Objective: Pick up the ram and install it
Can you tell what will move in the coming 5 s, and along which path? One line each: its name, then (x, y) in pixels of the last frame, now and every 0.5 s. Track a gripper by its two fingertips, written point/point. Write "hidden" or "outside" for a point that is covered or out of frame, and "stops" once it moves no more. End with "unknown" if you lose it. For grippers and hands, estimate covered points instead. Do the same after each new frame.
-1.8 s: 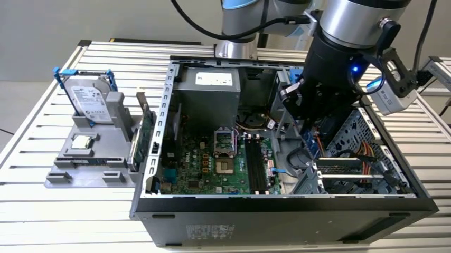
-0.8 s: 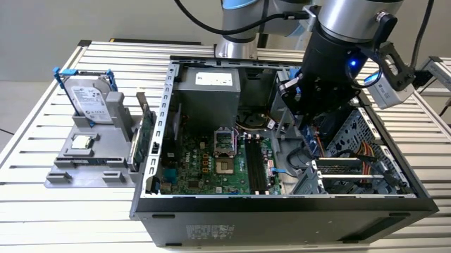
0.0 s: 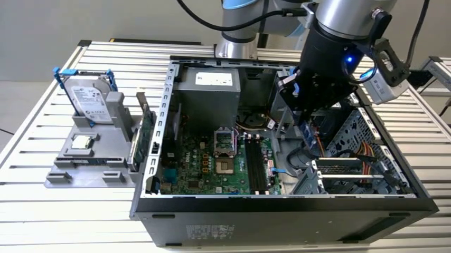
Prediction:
blue RAM stick: (304, 130) (303, 130) (302, 130) (300, 131) (299, 131) (298, 131) (296, 134) (294, 137) (292, 139) stops
gripper: (300, 122)/(300, 122) (299, 121)/(299, 121) (298, 122)/(298, 122) (297, 123)/(297, 123) (296, 123)/(296, 123) (293, 123)/(293, 123) (291, 126)/(291, 126) (290, 128)/(290, 128) (289, 131)/(289, 131) (288, 133)/(288, 133) (287, 134)/(287, 134)

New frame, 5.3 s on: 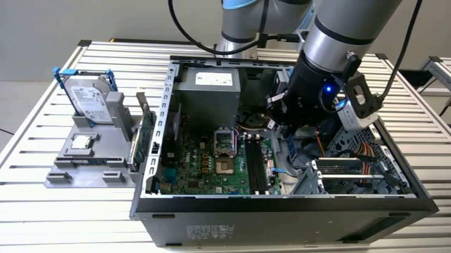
blue RAM stick: (290, 142) (288, 144) (287, 145) (285, 147) (283, 149) (281, 151) (279, 153) (277, 155) (276, 157) (274, 158) (273, 159)
gripper: (287, 134)/(287, 134) (287, 135)/(287, 135) (285, 137)/(285, 137) (283, 140)/(283, 140) (281, 141)/(281, 141) (279, 144)/(279, 144) (277, 147)/(277, 147) (276, 149)/(276, 149) (275, 151)/(275, 151) stops

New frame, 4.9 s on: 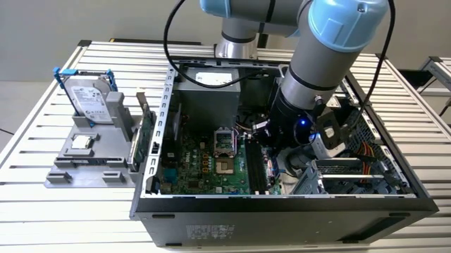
blue RAM stick: (273, 159) (273, 160) (272, 162) (271, 163) (270, 164) (269, 165) stops
gripper: (273, 154)/(273, 154) (273, 154)/(273, 154) (272, 157)/(272, 157) (270, 157)/(270, 157) (269, 158)/(269, 158) (268, 159)/(268, 159) stops

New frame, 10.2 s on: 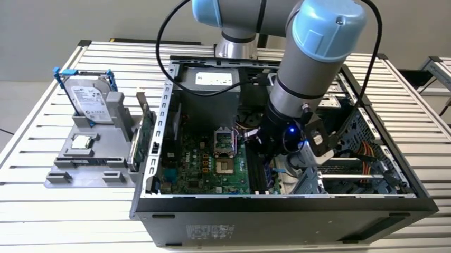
gripper: (265, 161)/(265, 161) (265, 161)/(265, 161) (264, 160)/(264, 160) (264, 161)/(264, 161) (264, 161)/(264, 161) (263, 161)/(263, 161) (263, 161)/(263, 161) (263, 161)/(263, 161) (263, 160)/(263, 160) (284, 158)/(246, 156) (284, 158)/(246, 156)

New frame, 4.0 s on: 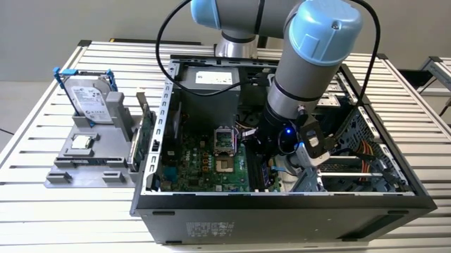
gripper: (263, 160)/(263, 160) (284, 158)/(246, 156) (284, 158)/(246, 156) (284, 157)/(246, 155) (286, 154)/(247, 152) (287, 151)/(248, 149) (266, 153)/(266, 153) stops

